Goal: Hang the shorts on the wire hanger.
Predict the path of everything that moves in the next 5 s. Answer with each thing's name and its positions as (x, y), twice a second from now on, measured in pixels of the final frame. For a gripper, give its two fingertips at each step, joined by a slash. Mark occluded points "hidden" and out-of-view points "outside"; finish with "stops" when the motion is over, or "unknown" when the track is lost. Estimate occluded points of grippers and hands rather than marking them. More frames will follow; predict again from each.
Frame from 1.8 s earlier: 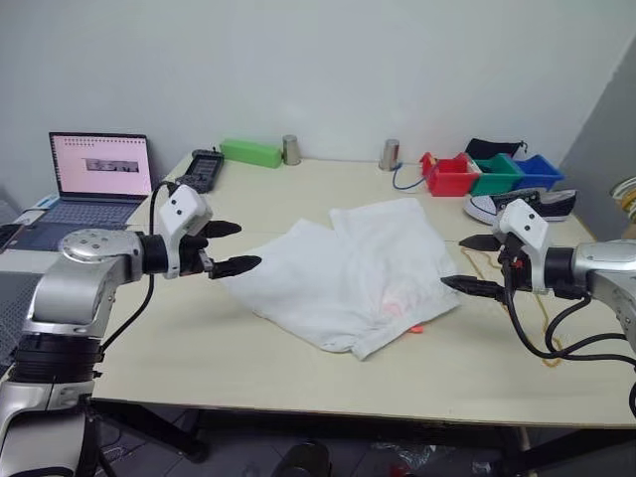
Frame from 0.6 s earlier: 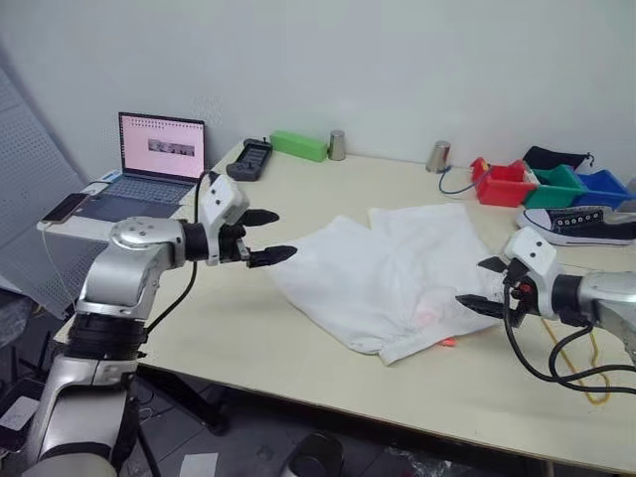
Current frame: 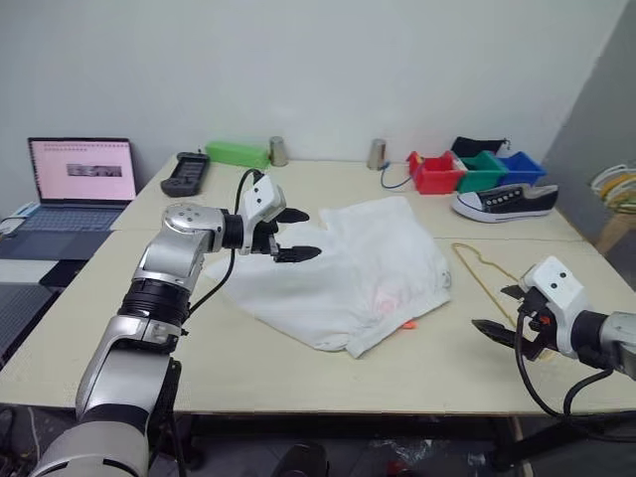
white shorts: (336, 272) (309, 273) (311, 274) (309, 274) (319, 266) (328, 261) (335, 261) (345, 260) (367, 261) (381, 263) (382, 263)
yellow wire hanger: (510, 291) (475, 275) (476, 275) (474, 275) (482, 277) (489, 278) (495, 281) (510, 288) (537, 301) (551, 309) (551, 310)
left gripper: (309, 217)/(322, 250) (277, 237)/(292, 266) (282, 255)/(289, 292) (278, 258)/(289, 296) (275, 253)/(288, 290) (281, 247)/(295, 285) (259, 255)/(273, 292) (234, 275)/(245, 311) (235, 281)/(243, 315) (253, 271)/(262, 306) (265, 273)/(272, 300)
right gripper: (500, 289)/(471, 321) (466, 277)/(436, 300) (416, 299)/(401, 304) (392, 280)/(384, 285) (404, 248)/(399, 253) (415, 236)/(411, 241) (417, 249)/(403, 274) (405, 274)/(394, 309) (401, 292)/(394, 329) (417, 300)/(409, 337) (424, 306)/(418, 334)

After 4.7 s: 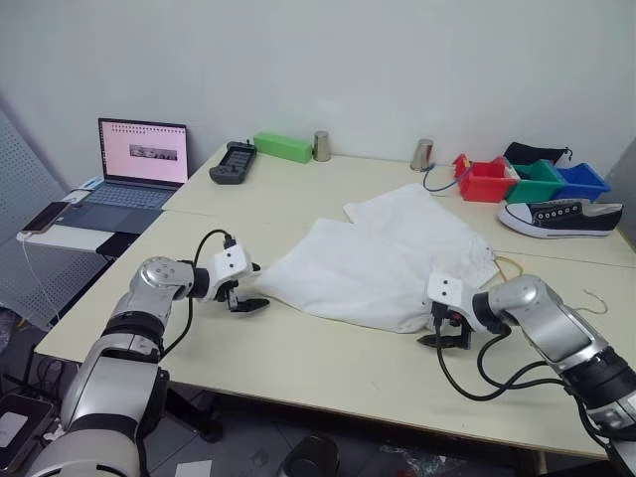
white shorts: (383, 263) (382, 262) (381, 261) (380, 281) (382, 305) (382, 313) (376, 318) (375, 319) (355, 319) (343, 321) (340, 321)
yellow wire hanger: (553, 311) (551, 310) (549, 309) (539, 304) (530, 299) (530, 299) (530, 299) (532, 299) (504, 289) (487, 284) (482, 282)
left gripper: (260, 267)/(269, 302) (268, 277)/(274, 298) (276, 287)/(278, 294) (281, 326)/(284, 333) (291, 364)/(294, 374) (289, 386)/(292, 397) (293, 365)/(282, 403) (373, 254)/(376, 304) (410, 258)/(417, 306) (421, 254)/(430, 303) (416, 253)/(426, 302)
right gripper: (425, 303)/(417, 340) (423, 308)/(418, 329) (421, 313)/(418, 319) (438, 335)/(435, 341) (459, 363)/(456, 369) (460, 370)/(459, 380) (453, 356)/(464, 400) (504, 289)/(474, 309) (533, 305)/(515, 317) (529, 316)/(514, 323) (528, 315)/(519, 321)

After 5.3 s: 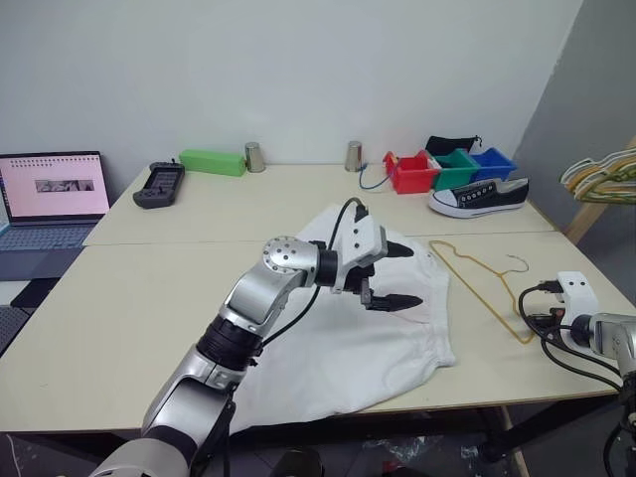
yellow wire hanger: (482, 280) (489, 253) (441, 216) (385, 206) (358, 209) (357, 207) (358, 203) (370, 219) (379, 232) (385, 230) (418, 236)
left gripper: (413, 252)/(423, 301) (395, 243)/(408, 287) (331, 197)/(347, 233) (312, 200)/(320, 236) (318, 230)/(320, 257) (321, 244)/(322, 255) (315, 233)/(317, 239) (324, 222)/(323, 228) (333, 221)/(331, 227) (336, 217)/(334, 224) (341, 216)/(344, 233)
right gripper: (529, 316)/(525, 320) (532, 288)/(527, 296) (498, 224)/(497, 230) (453, 192)/(452, 197) (429, 186)/(427, 192) (430, 184)/(428, 190) (453, 195)/(432, 212) (458, 204)/(431, 232) (445, 214)/(434, 243) (442, 226)/(440, 241) (462, 255)/(461, 261)

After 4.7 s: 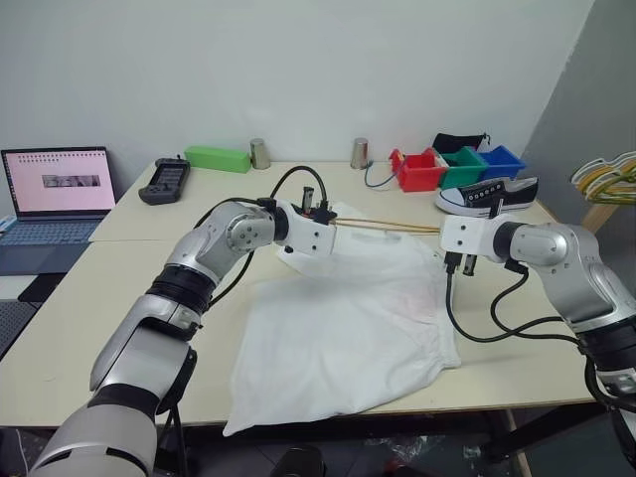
white shorts: (344, 320) (344, 320) (344, 320) (341, 321) (341, 321) (341, 321) (335, 321) (336, 320) (347, 295) (342, 289) (337, 290)
yellow wire hanger: (388, 229) (439, 241) (490, 253) (520, 309) (524, 337) (508, 340) (476, 336) (463, 307) (463, 248) (411, 210) (385, 205)
left gripper: (337, 215)/(335, 222) (343, 216)/(350, 240) (350, 218)/(365, 259) (356, 233)/(374, 276) (353, 238)/(370, 282) (353, 240)/(370, 283) (352, 238)/(369, 282) (349, 237)/(367, 282) (341, 217)/(356, 262) (329, 168)/(335, 215) (325, 161)/(327, 201)
right gripper: (443, 230)/(442, 236) (475, 272)/(473, 278) (507, 315)/(505, 320) (526, 385)/(523, 390) (530, 415)/(528, 420) (515, 419)/(513, 425) (480, 413)/(478, 419) (455, 367)/(452, 371) (463, 311)/(460, 315) (451, 253)/(448, 258) (438, 237)/(435, 242)

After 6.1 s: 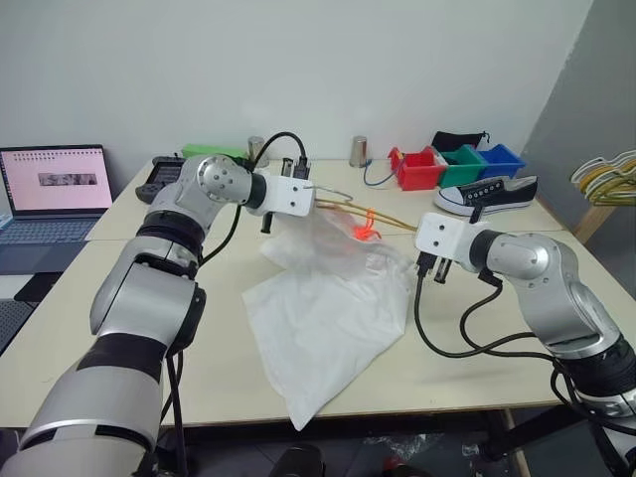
white shorts: (328, 295) (328, 300) (328, 304) (331, 304) (334, 304) (341, 306) (344, 308) (344, 308) (353, 306) (367, 303) (370, 301)
yellow wire hanger: (361, 212) (361, 219) (351, 213) (348, 213) (347, 217) (340, 235) (338, 241) (339, 247) (345, 251) (356, 246) (362, 244)
left gripper: (310, 192)/(310, 199) (313, 209)/(313, 217) (301, 225)/(302, 235) (298, 227)/(299, 236) (298, 231)/(299, 240) (293, 252)/(295, 257) (291, 257)/(293, 262) (288, 261)/(289, 266) (291, 256)/(292, 262) (306, 246)/(306, 252) (310, 241)/(310, 247)
right gripper: (419, 231)/(417, 236) (430, 236)/(414, 266) (439, 257)/(417, 281) (405, 267)/(383, 285) (401, 273)/(398, 277) (415, 263)/(412, 267) (419, 267)/(416, 271) (419, 264)/(416, 268) (408, 255)/(405, 259) (399, 250)/(393, 263) (410, 252)/(396, 285)

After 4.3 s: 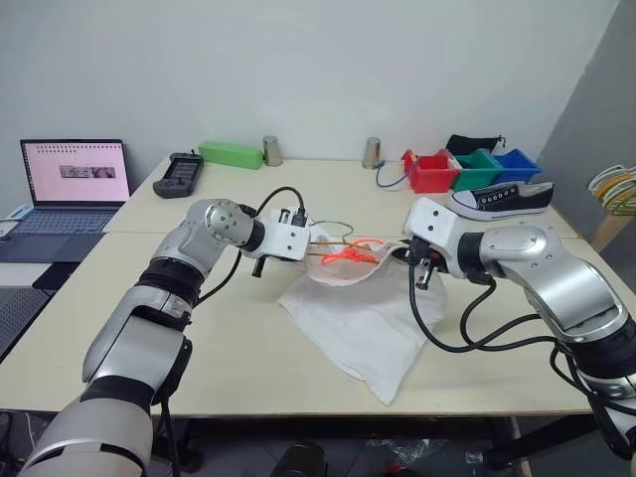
white shorts: (366, 303) (369, 302) (371, 302) (372, 301) (372, 300) (375, 295) (382, 284) (469, 276) (561, 279) (586, 303) (588, 301)
yellow wire hanger: (354, 246) (359, 245) (363, 246) (365, 249) (369, 243) (383, 233) (432, 233) (566, 243) hidden hidden hidden
left gripper: (304, 247)/(304, 253) (308, 243)/(308, 249) (311, 241)/(311, 247) (313, 238)/(313, 244) (314, 228)/(314, 240) (321, 201)/(319, 238) (346, 188)/(356, 233) (419, 188)/(435, 239) (501, 174)/(522, 234) (518, 150)/(543, 207) (518, 150)/(546, 207)
right gripper: (395, 249)/(392, 254) (406, 252)/(395, 276) (412, 252)/(400, 280) (414, 256)/(409, 271) (418, 259)/(416, 265) (432, 258)/(430, 264) (444, 283)/(441, 288) (519, 293)/(516, 297) (612, 282)/(608, 287) outside outside

